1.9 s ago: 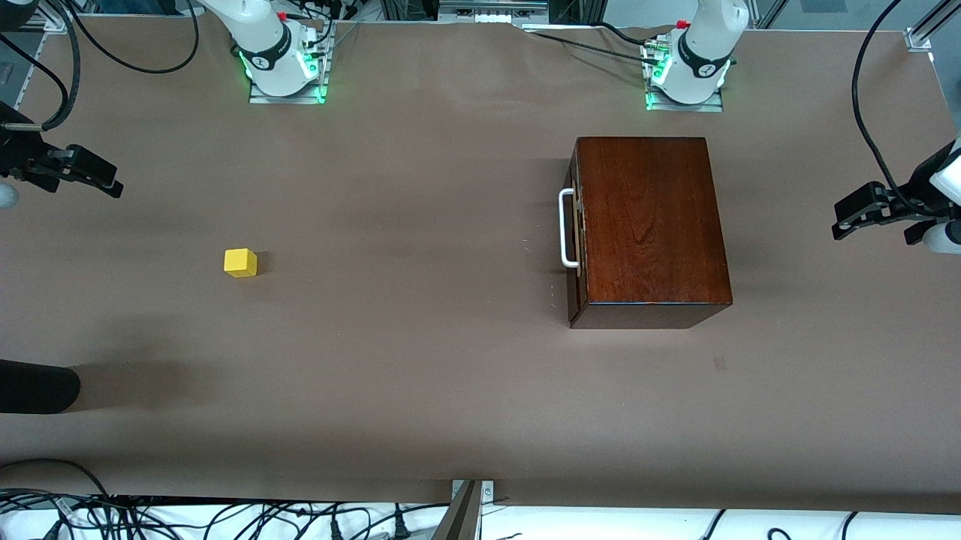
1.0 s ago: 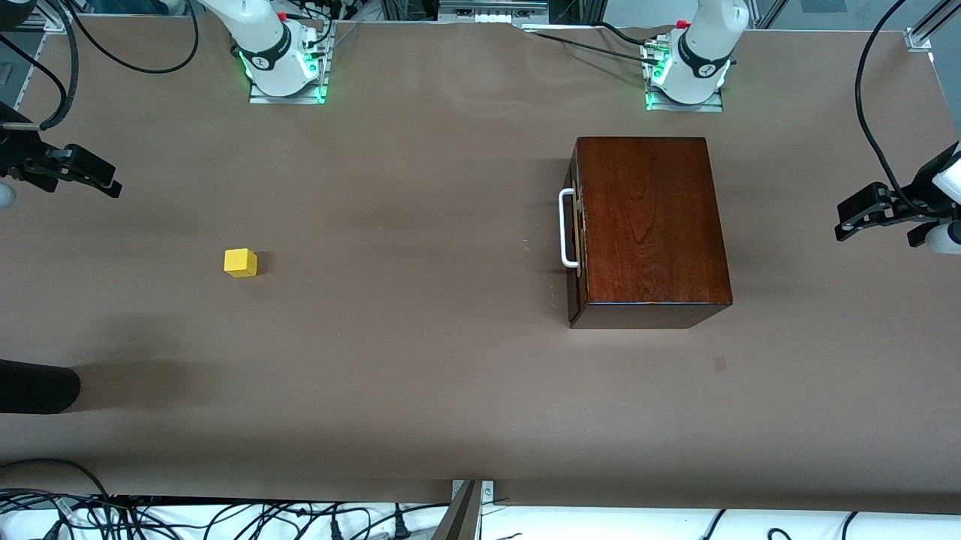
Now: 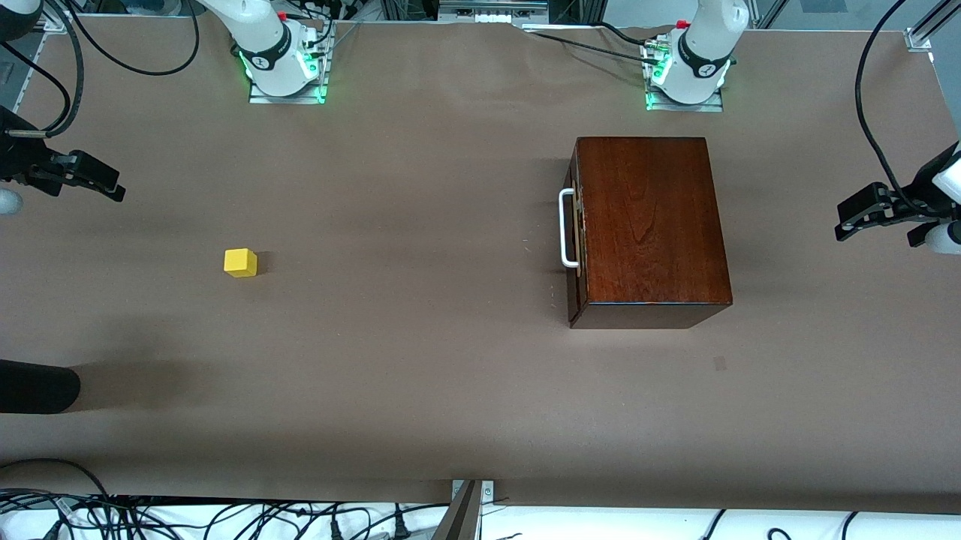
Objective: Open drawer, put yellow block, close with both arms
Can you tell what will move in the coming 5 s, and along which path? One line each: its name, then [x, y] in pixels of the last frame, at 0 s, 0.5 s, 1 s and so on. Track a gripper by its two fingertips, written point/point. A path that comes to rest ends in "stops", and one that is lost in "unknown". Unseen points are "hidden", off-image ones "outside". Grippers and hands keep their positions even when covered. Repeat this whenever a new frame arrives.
robot's left gripper: [840, 234]/[908, 240] [834, 234]/[901, 240] [814, 235]/[881, 243] [710, 219]/[773, 227] [585, 205]/[642, 209] [527, 201]/[576, 200] [513, 209]/[557, 207] [521, 226]/[563, 225] [526, 234]/[567, 233] [527, 237]/[567, 237] [512, 232]/[553, 229]

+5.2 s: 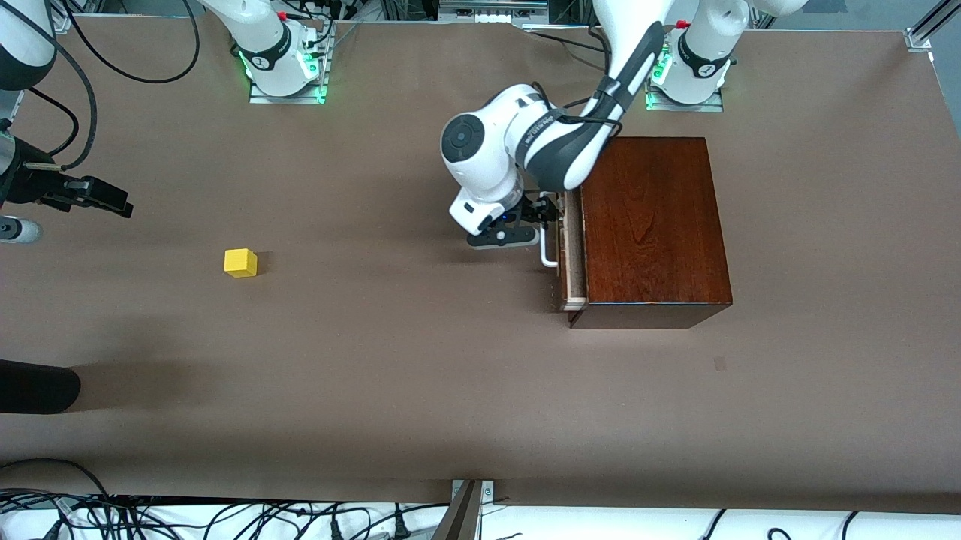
wooden drawer with white handle: [616, 229] [594, 229] [583, 229] [575, 229] [566, 229] stops
robot's left gripper: [502, 228]/[543, 224] [480, 226]/[520, 222] [470, 227]/[510, 224] [457, 228]/[498, 223] [453, 234]/[495, 230] [455, 219]/[501, 215] [512, 231]/[565, 218] [646, 221]/[706, 210] [791, 192]/[855, 184] [849, 193]/[912, 184] [839, 171]/[901, 164]
robot's right gripper: [72, 206]/[127, 212] [73, 207]/[129, 213] [73, 207]/[129, 213] [73, 207]/[129, 213] [74, 208]/[129, 214] [75, 210]/[130, 216] [90, 222]/[143, 227] [140, 241]/[188, 244] [170, 248]/[214, 250] [183, 255]/[226, 253] [194, 262]/[235, 257]

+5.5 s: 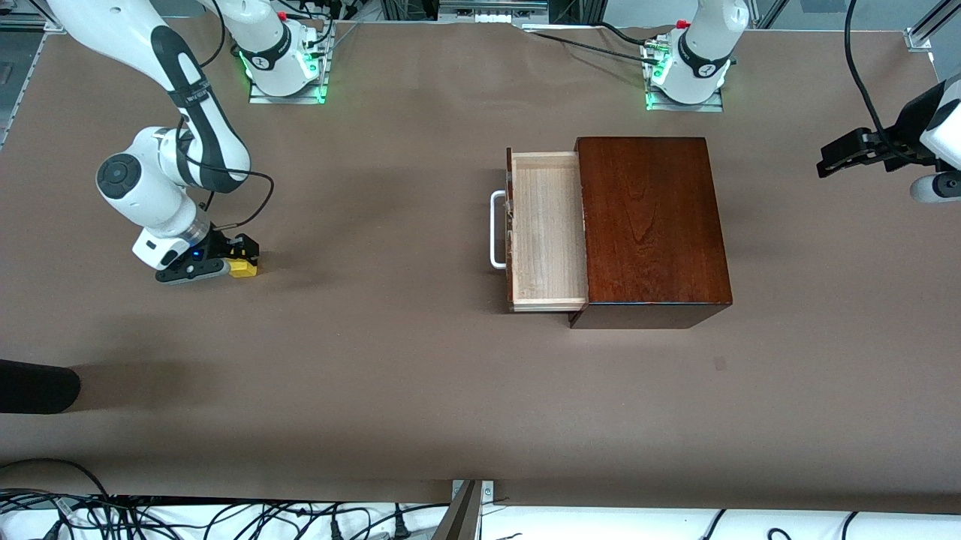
yellow block: [240, 262] [240, 262] [241, 262] [245, 263] [251, 265] [257, 267] [298, 258] [351, 246] [367, 243] [415, 227] [473, 211]
robot's left gripper: [822, 170]/[884, 164] [822, 170]/[886, 164] [820, 178]/[883, 172] [820, 180]/[883, 173] [833, 174]/[898, 163] [855, 173]/[927, 157] [834, 174]/[901, 163] [833, 173]/[899, 162] [830, 176]/[895, 165] stops
robot's right gripper: [212, 270]/[252, 263] [219, 272]/[257, 263] [233, 271]/[254, 266] [226, 274]/[248, 267] [201, 276]/[226, 266] [239, 277]/[264, 266] [293, 267]/[318, 253] [340, 254]/[367, 242] [354, 251]/[382, 239] [407, 236]/[433, 220] [451, 235]/[474, 215]

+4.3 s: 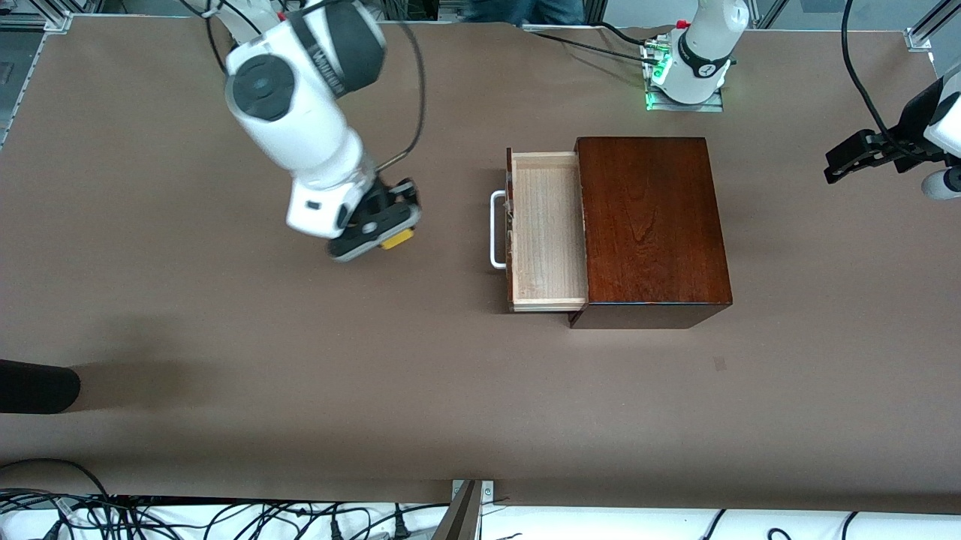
yellow block: [395, 233] [459, 214] [498, 207] [513, 213] [527, 219] [539, 224] stops
robot's right gripper: [381, 242]/[408, 228] [441, 234]/[465, 216] [481, 229]/[501, 207] [507, 237]/[518, 212] [532, 239]/[537, 215] [544, 235]/[545, 212] [543, 237]/[543, 215] [541, 236]/[540, 214] [539, 236]/[538, 214] [539, 236]/[536, 198] [512, 225]/[515, 183]

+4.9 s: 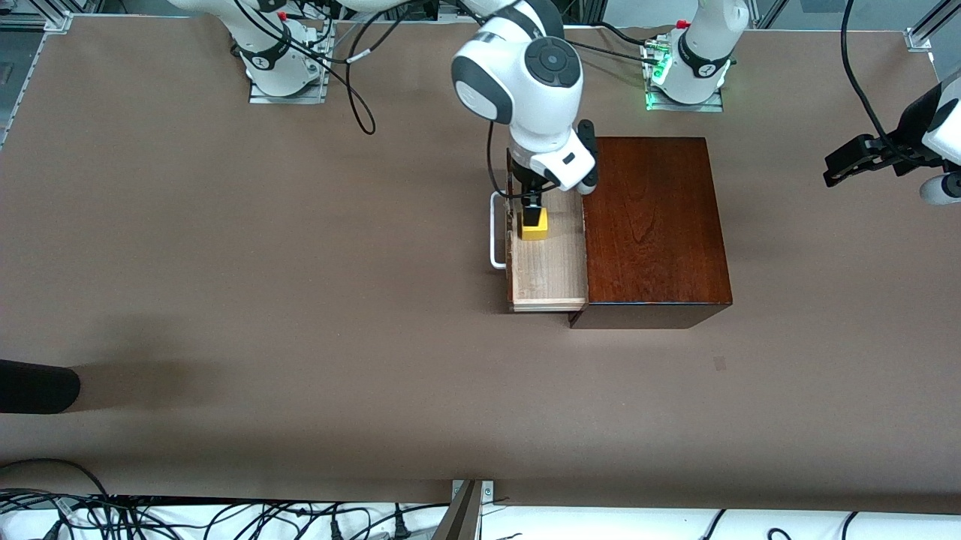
robot's left gripper: [829, 179]/[893, 169] [814, 180]/[879, 171] [799, 178]/[859, 172] [792, 180]/[850, 175] [744, 170]/[800, 171] [616, 166]/[672, 163] [499, 177]/[549, 165] [435, 207]/[474, 185] [439, 205]/[459, 178] [459, 206]/[461, 204] [478, 226]/[479, 225]
robot's right gripper: [528, 223]/[527, 182] [464, 247]/[474, 202] [371, 292]/[397, 246] [290, 278]/[336, 242] [209, 262]/[265, 241] [117, 230]/[174, 223] [63, 196]/[121, 202] stops

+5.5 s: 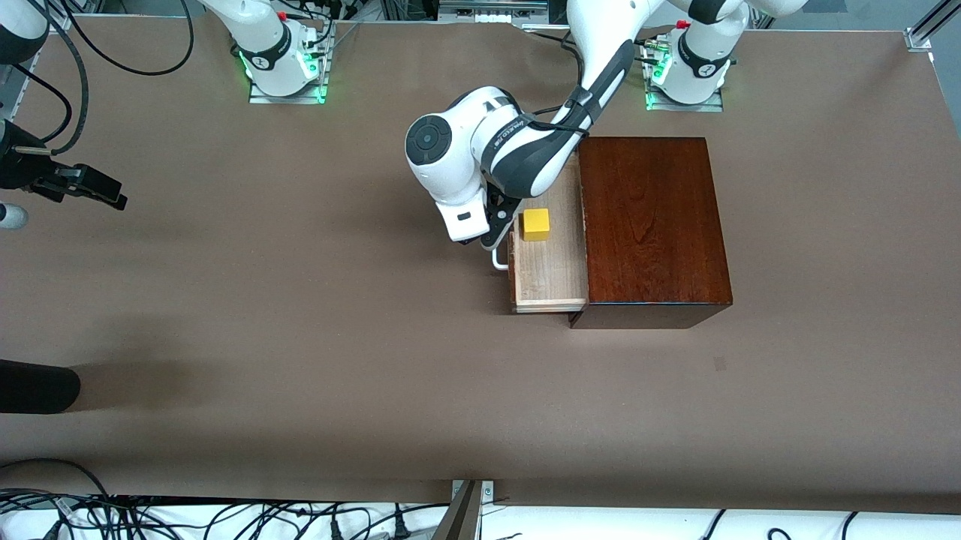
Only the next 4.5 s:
yellow block: [536, 225] [541, 225] [545, 226] [550, 226] [554, 226] [556, 226] [566, 226] hidden hidden hidden
wooden drawer with white handle: [569, 231] [574, 231] [578, 231] [583, 231] [587, 231] [589, 231] [599, 231] [623, 231] [635, 231] [637, 231]
robot's left gripper: [485, 229]/[485, 229] [496, 232]/[496, 231] [506, 240]/[506, 240] [506, 240]/[506, 240] [506, 240]/[506, 240] [503, 238]/[503, 237] [509, 243]/[509, 242] [538, 258]/[538, 258] [569, 277]/[570, 276] [563, 272]/[564, 270]

